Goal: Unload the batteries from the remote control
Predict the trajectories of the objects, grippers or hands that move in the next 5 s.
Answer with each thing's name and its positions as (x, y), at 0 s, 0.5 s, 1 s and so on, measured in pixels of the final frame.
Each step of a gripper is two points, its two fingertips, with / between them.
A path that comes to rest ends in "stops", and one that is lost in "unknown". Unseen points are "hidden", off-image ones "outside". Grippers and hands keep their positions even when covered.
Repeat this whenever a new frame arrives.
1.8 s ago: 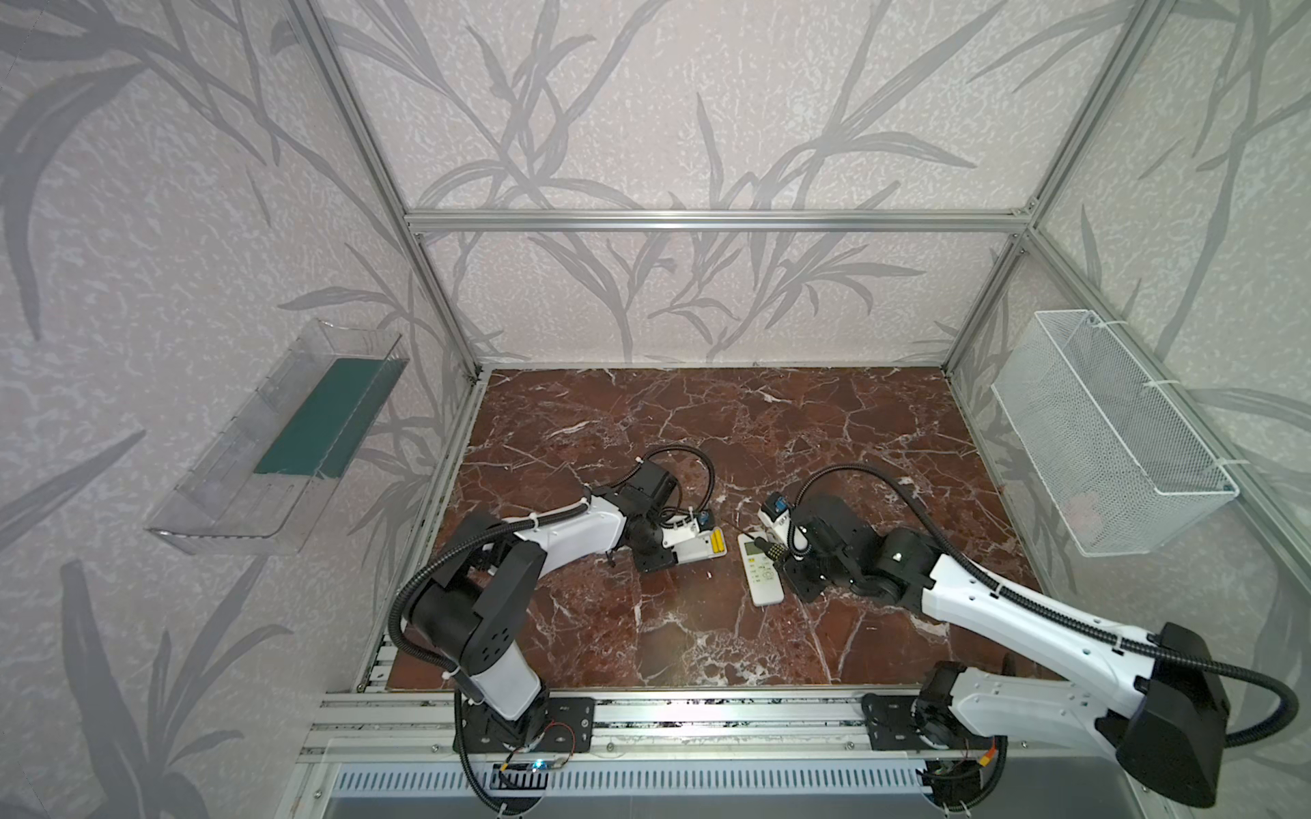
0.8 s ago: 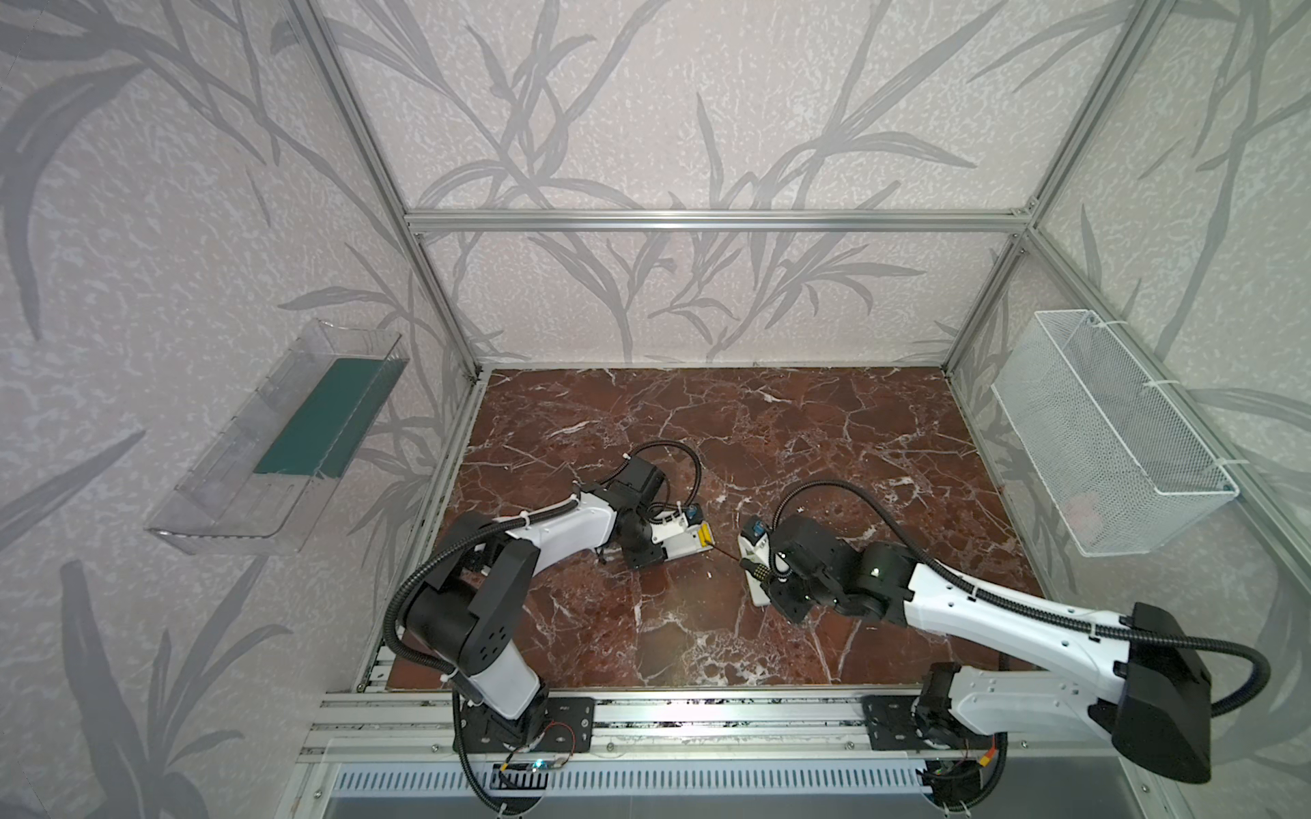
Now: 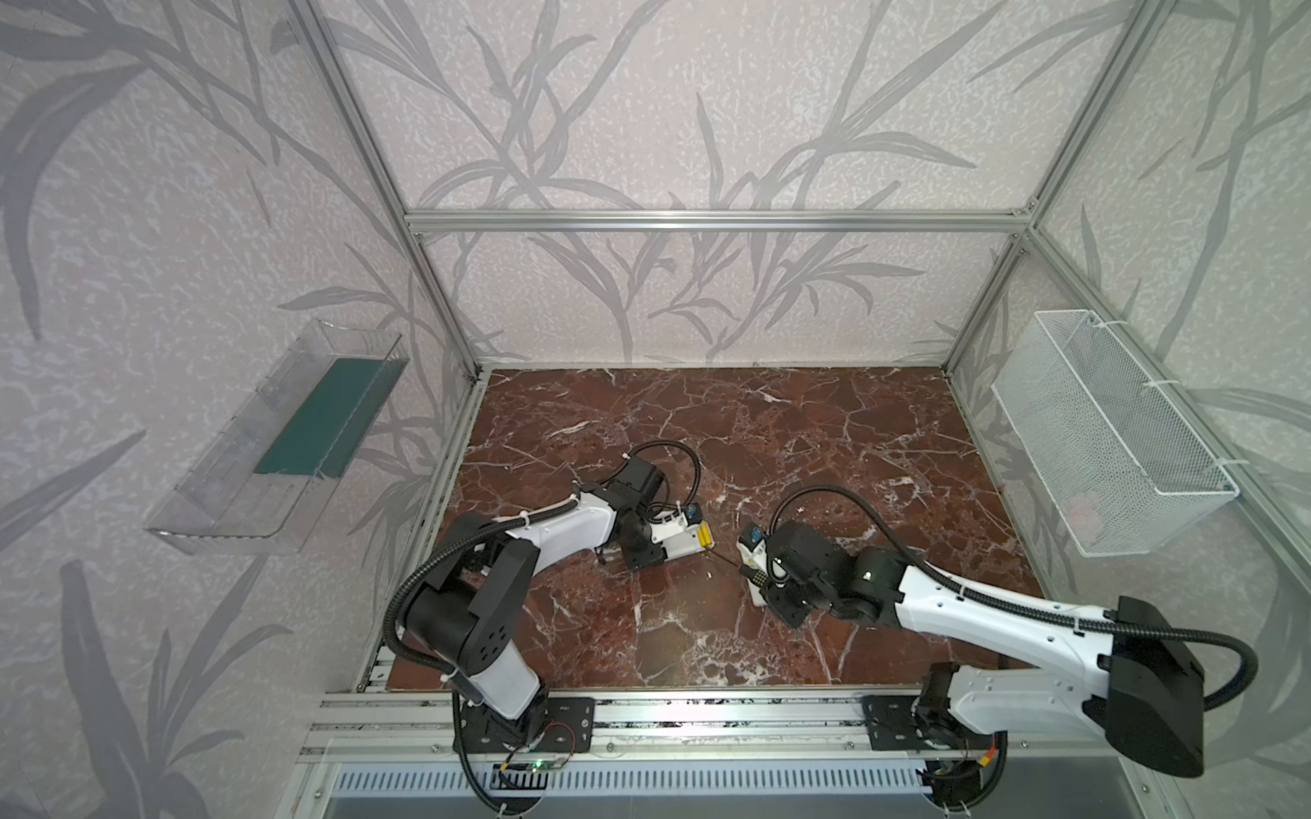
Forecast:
robot's right gripper: (762, 593)/(771, 582) (765, 604)/(774, 593) (756, 613)/(765, 604) (753, 611)/(763, 602) (750, 609)/(759, 599) (751, 597)/(762, 588) (750, 602)/(760, 593) (742, 610)/(752, 600) (737, 607)/(747, 598) stops

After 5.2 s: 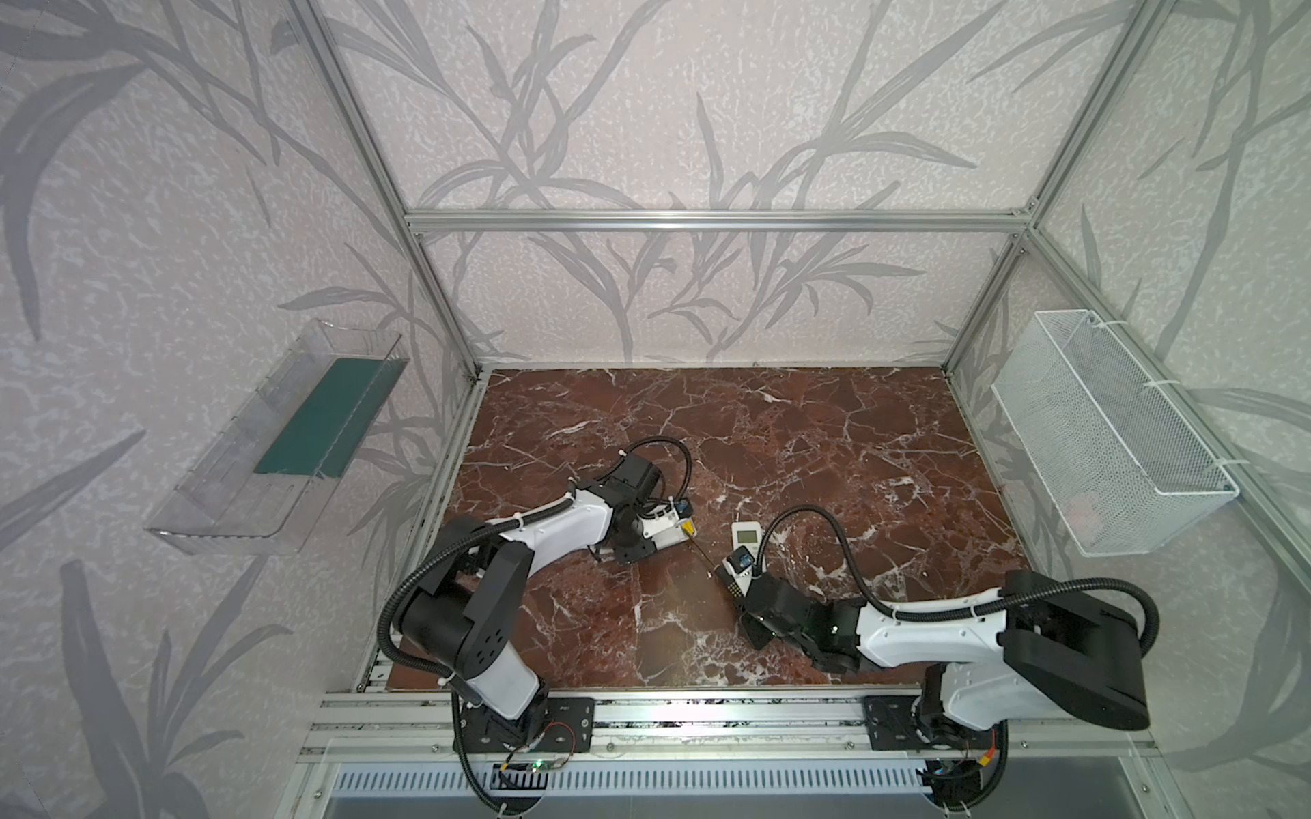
black and yellow screwdriver: (719, 571) (719, 571) (719, 571) (719, 571) (719, 571) (723, 571) (730, 559) (741, 528) (726, 550) (719, 557) (715, 557)
yellow battery: (690, 526) (692, 528) (692, 528) (692, 532) (696, 534) (707, 529) (719, 518) stops
robot's right gripper: (732, 601)/(743, 592) (730, 603)/(741, 595) (733, 602)/(743, 593) (733, 601)/(744, 593) (734, 601)/(744, 592) (737, 600)/(747, 592) (743, 597)/(754, 589) (758, 543)/(769, 537) (736, 578)/(747, 572) (728, 587)/(739, 581) (723, 583)/(734, 578)

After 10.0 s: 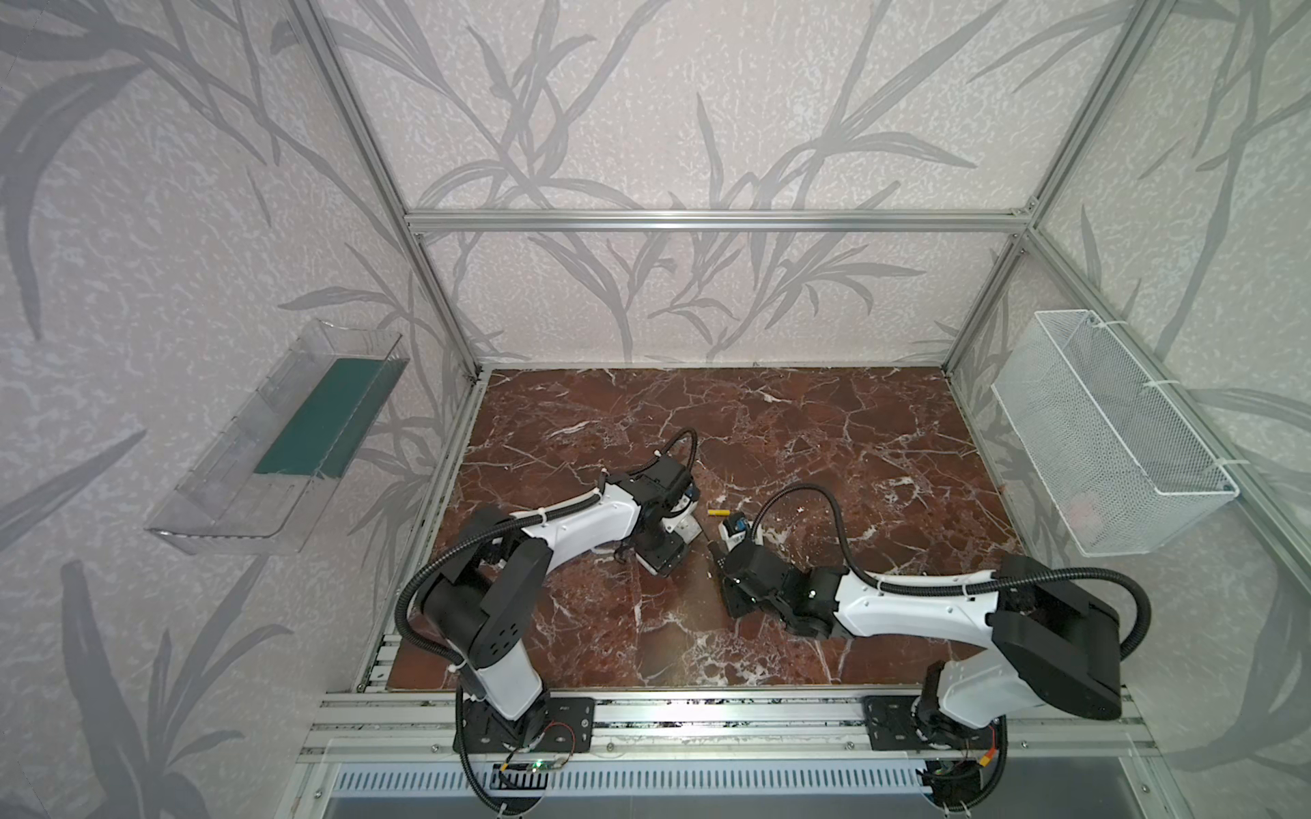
black and yellow screwdriver: (715, 557) (721, 545) (727, 538) (731, 538) (752, 533) (772, 528) (807, 532) (809, 534) (809, 534) hidden (821, 547)
robot's left gripper: (642, 536)/(672, 564) (597, 467)/(643, 483) (561, 485)/(609, 481) (559, 500)/(604, 487) (562, 500)/(606, 486) (569, 498)/(613, 484) (569, 499)/(613, 485) (570, 481)/(614, 468) (600, 489)/(644, 480) (625, 491)/(668, 484) (620, 495)/(664, 486)
robot's right gripper: (719, 577)/(731, 572) (728, 560)/(739, 555) (730, 563)/(741, 558) (734, 564)/(746, 559) (735, 561)/(747, 556) (770, 540)/(782, 538) (808, 549)/(821, 550) (807, 550)/(826, 552) (800, 549)/(839, 550) (750, 566)/(795, 550) (736, 571)/(781, 557)

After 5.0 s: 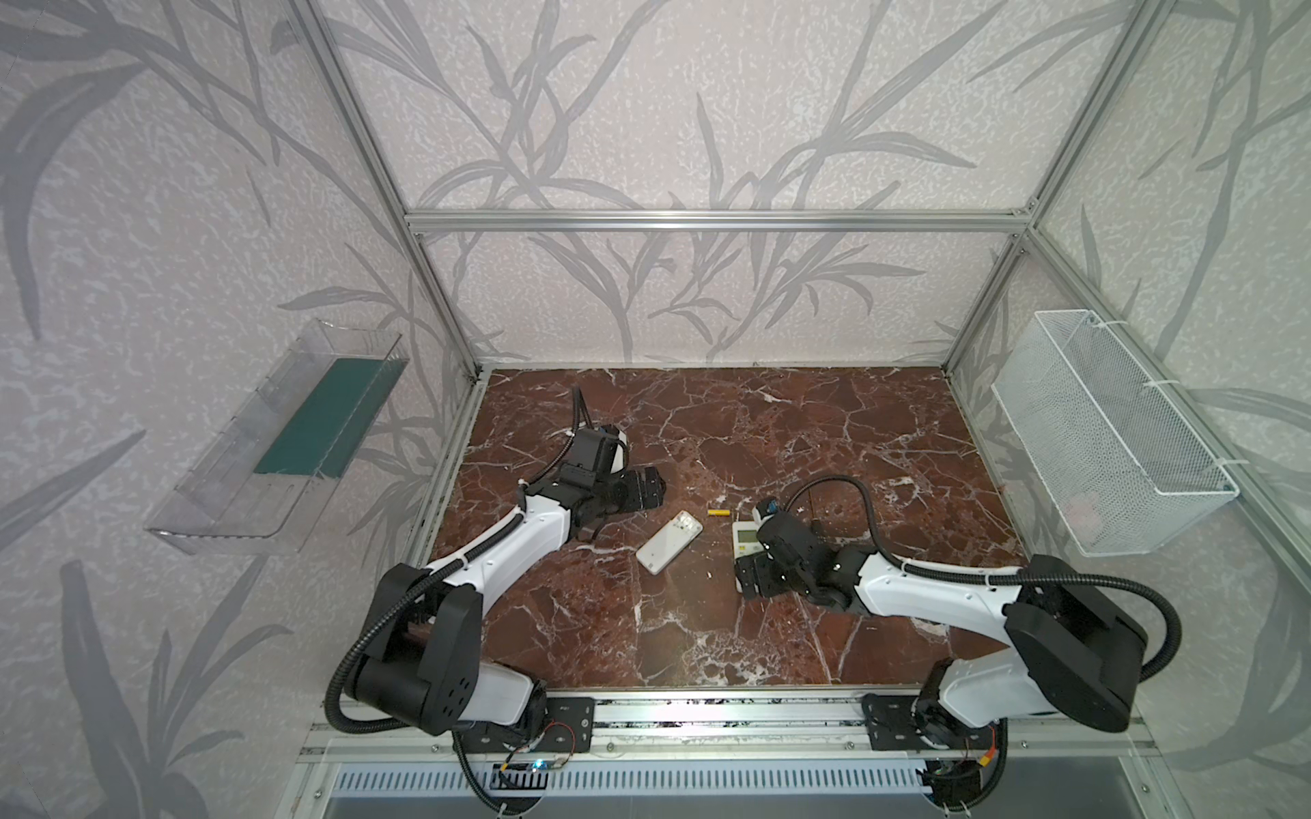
white remote with display: (750, 555) (750, 555) (750, 555) (748, 555) (744, 556) (740, 557) (752, 551) (756, 520) (760, 509) stops
robot's left gripper: (621, 495)/(665, 486) (666, 506)/(713, 506) (712, 526)/(758, 535) (723, 537)/(765, 549) (730, 540)/(762, 550) (737, 540)/(761, 548) (747, 527)/(771, 533) (751, 499)/(775, 500) (754, 491)/(777, 490) stops
robot's right gripper: (736, 570)/(781, 555) (789, 523)/(840, 518) (814, 534)/(866, 531) (819, 539)/(871, 537) (820, 542)/(872, 540) (813, 546)/(863, 543) (793, 549)/(835, 541) (769, 545)/(801, 537) (761, 539)/(784, 534) (757, 532)/(768, 530) (758, 527)/(765, 526)

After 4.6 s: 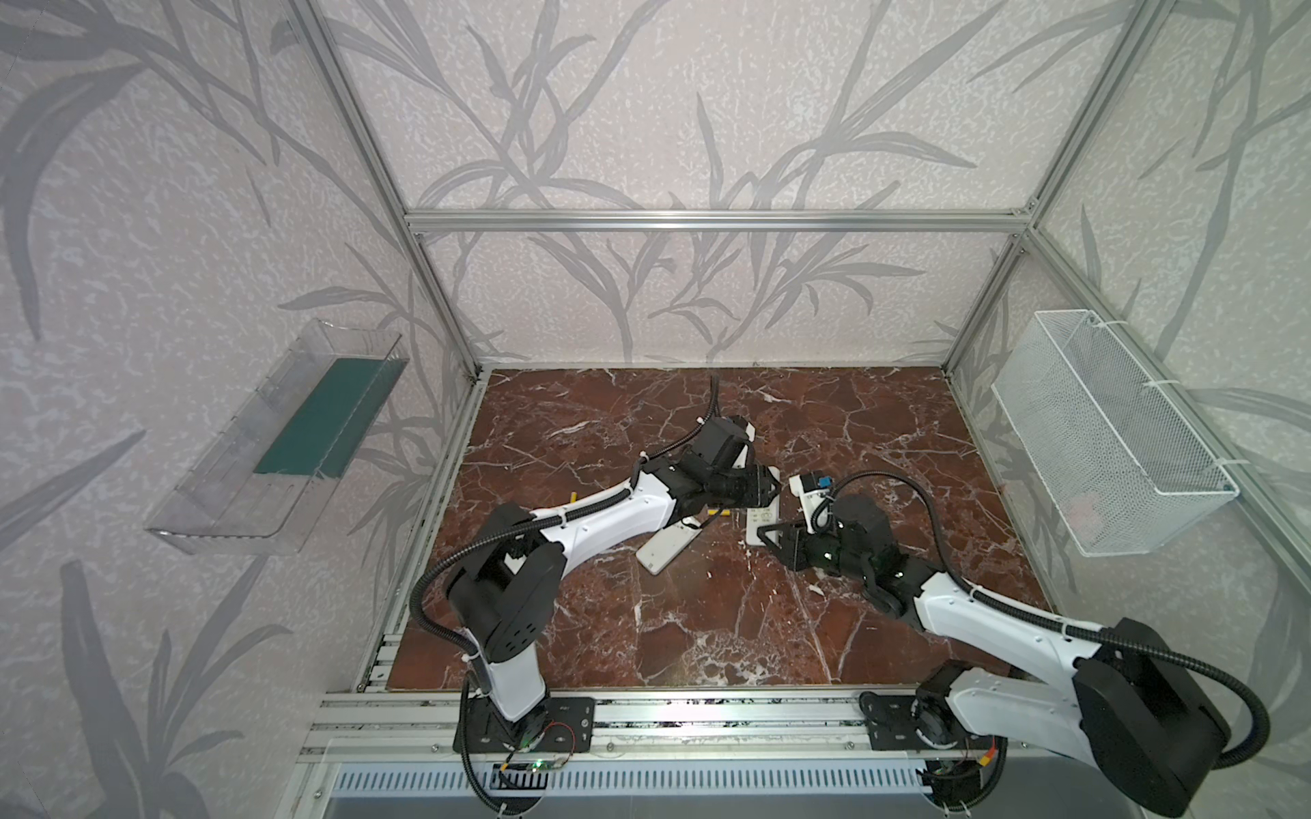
white remote with display: (762, 506) (758, 502) (754, 498) (749, 493) (741, 487) (741, 479) (739, 483) (729, 483) (721, 483) (725, 474) (725, 471)
robot's left gripper: (757, 489)/(779, 488) (753, 482)/(776, 480) (701, 461)/(747, 454) (700, 470)/(735, 460) (717, 465)/(732, 458) (722, 453)/(732, 447) (727, 457)/(733, 452) (717, 456)/(721, 452) (707, 454)/(711, 450) (709, 445)/(712, 441) (711, 442)/(713, 439)
robot's right gripper: (758, 532)/(767, 530) (758, 526)/(765, 525) (757, 519)/(764, 514) (761, 504)/(767, 497) (752, 495)/(757, 488) (754, 486)/(759, 479) (742, 495)/(754, 477) (735, 504)/(769, 463) (759, 489)/(793, 473) (749, 486)/(768, 486) (742, 480)/(758, 481)

